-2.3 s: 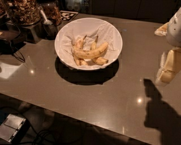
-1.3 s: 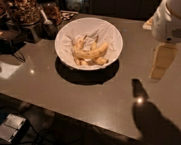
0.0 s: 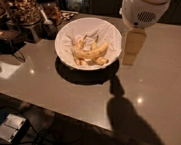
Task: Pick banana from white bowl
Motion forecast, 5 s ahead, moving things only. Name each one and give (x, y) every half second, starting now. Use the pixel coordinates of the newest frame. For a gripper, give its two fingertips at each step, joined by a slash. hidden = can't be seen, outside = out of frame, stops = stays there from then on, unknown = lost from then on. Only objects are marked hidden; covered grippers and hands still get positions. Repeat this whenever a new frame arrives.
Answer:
robot gripper: (126, 67)/(120, 19) (113, 64)/(108, 22) (107, 63)/(102, 30) (108, 63)/(103, 33) (107, 62)/(103, 34) (106, 60)/(103, 35) (106, 60)/(103, 35) (106, 60)/(102, 35) (104, 59)/(100, 35) (102, 57)/(98, 35) (101, 56)/(97, 36)

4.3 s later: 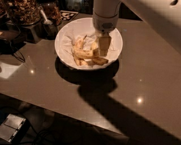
curved yellow banana: (91, 52) (91, 52) (91, 52) (91, 52) (91, 52) (91, 52) (91, 52) (92, 52) (93, 51) (94, 48) (96, 43)
robot gripper: (103, 57)/(98, 35) (101, 56)/(98, 36) (101, 56)/(97, 36) (101, 58)/(96, 37) (100, 59)/(96, 39) (100, 60)/(95, 41) (99, 59)/(95, 45) (98, 58)/(96, 48) (98, 57)/(96, 48) (99, 54)/(97, 45) (100, 50)/(98, 40)

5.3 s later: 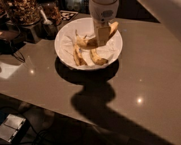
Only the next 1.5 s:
curved yellow banana: (97, 39) (96, 37) (97, 36) (105, 41)
robot gripper: (102, 46)/(100, 37) (101, 44)/(99, 34) (102, 43)/(100, 33) (110, 49)/(108, 38)

